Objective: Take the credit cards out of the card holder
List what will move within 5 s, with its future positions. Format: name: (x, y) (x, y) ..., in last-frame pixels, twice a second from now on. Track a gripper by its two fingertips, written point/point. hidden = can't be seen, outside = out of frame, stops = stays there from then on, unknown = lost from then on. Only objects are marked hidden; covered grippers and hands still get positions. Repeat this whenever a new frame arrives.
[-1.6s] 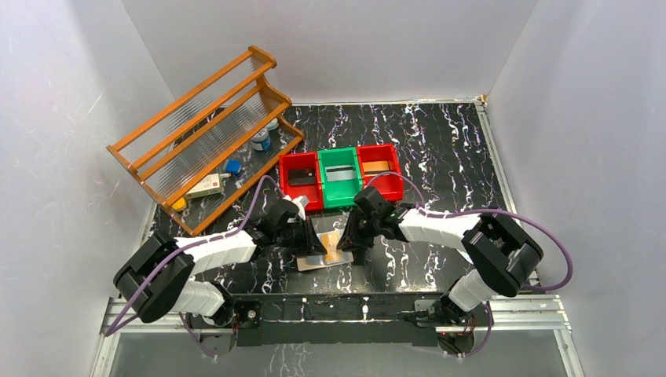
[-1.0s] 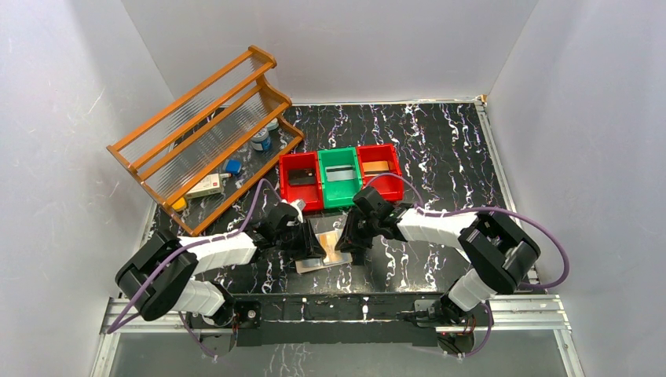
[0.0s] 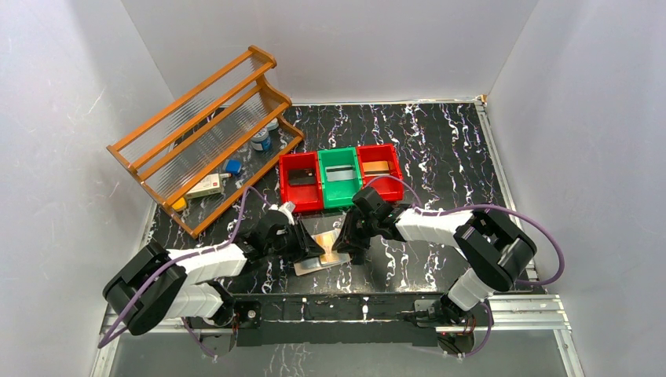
orange credit card: (329, 248) (327, 248) (326, 248) (325, 249) (320, 250) (318, 251) (317, 251) (307, 247) (308, 236) (314, 222) (321, 216)
robot's left gripper: (320, 253)/(324, 250) (324, 253)/(325, 252) (323, 253)/(325, 252) (322, 252)/(323, 252) (317, 254)/(317, 253) (315, 256)/(315, 255) (314, 255)/(315, 255) (303, 251)/(304, 251) (304, 234)/(305, 234) (314, 224)/(315, 224) (319, 220)/(319, 220)
robot's right gripper: (333, 248)/(338, 250) (332, 248)/(336, 250) (332, 248)/(336, 250) (331, 248)/(336, 250) (331, 248)/(336, 250) (329, 241)/(334, 243) (323, 249)/(328, 250) (323, 246)/(329, 248) (335, 217)/(346, 223) (330, 209)/(338, 212) (326, 213)/(329, 215)

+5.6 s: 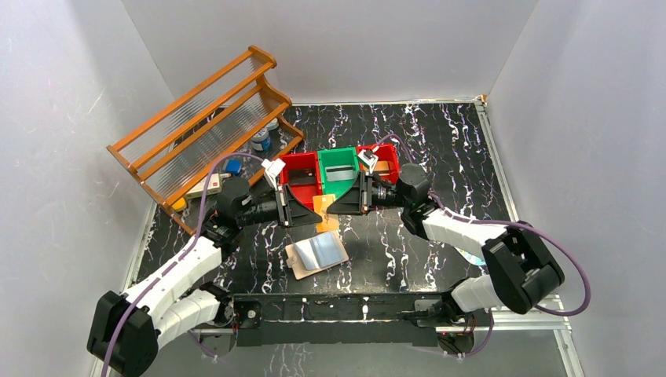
orange credit card: (326, 213) (326, 211) (332, 208) (370, 176) (370, 168) hidden hidden hidden hidden hidden (376, 168)
robot's left gripper: (322, 217)/(322, 217) (322, 216)/(322, 216) (309, 220)/(322, 217) (287, 218)/(308, 214) (278, 216)/(300, 212) stops
robot's right gripper: (326, 209)/(327, 210) (327, 213)/(327, 213) (329, 209)/(329, 209) (376, 178)/(376, 178) (386, 174)/(386, 174) (385, 164)/(385, 164) (378, 162)/(378, 162) (378, 165)/(378, 163) (378, 171)/(380, 161) (378, 170)/(381, 159) (367, 154)/(390, 137)

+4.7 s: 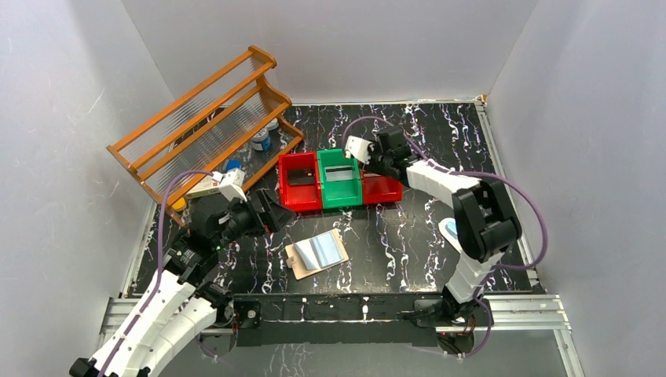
robot's left gripper: (272, 215)/(294, 211) (273, 218)/(296, 213) (275, 243)/(299, 235) (281, 250)/(298, 245) (282, 257)/(296, 252) (291, 258)/(294, 257) (294, 257)/(295, 256) stops
robot's right gripper: (378, 165)/(382, 154) (360, 159)/(384, 148) (333, 223)/(352, 225) (327, 243)/(339, 245) (325, 246)/(337, 249) (325, 248)/(332, 249) (317, 249)/(323, 250) (296, 255)/(305, 257) (300, 246)/(317, 247) (317, 244)/(332, 246) (321, 244)/(336, 246)

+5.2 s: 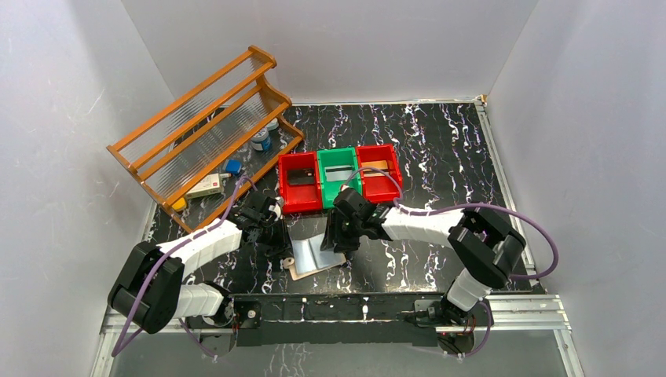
robot's right gripper: (321, 248)/(334, 250) (311, 247)/(321, 249) (296, 258)/(307, 260) (317, 239)/(332, 240) (324, 248)/(338, 249) (324, 251)/(334, 252) (319, 248)/(334, 248) stops

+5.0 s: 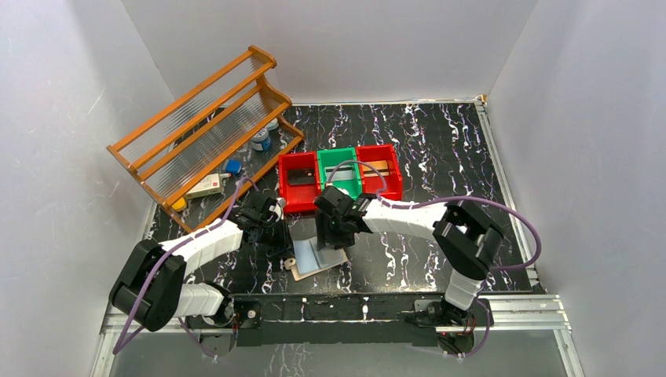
robot's left gripper: (297, 256)/(298, 256) (297, 256)/(298, 256) (297, 256)/(298, 256) (297, 256)/(298, 256) (297, 256)/(298, 256) (286, 249)/(292, 247) (293, 242)/(299, 241) (300, 254)/(303, 253) (296, 258)/(298, 257) stops
robot's right gripper: (318, 248)/(335, 248) (320, 249)/(332, 249) (319, 247)/(330, 246) (311, 244)/(322, 243) (294, 248)/(304, 247) (308, 250)/(320, 251) (307, 247)/(317, 250) (306, 253)/(315, 256) (309, 255)/(319, 258) stops

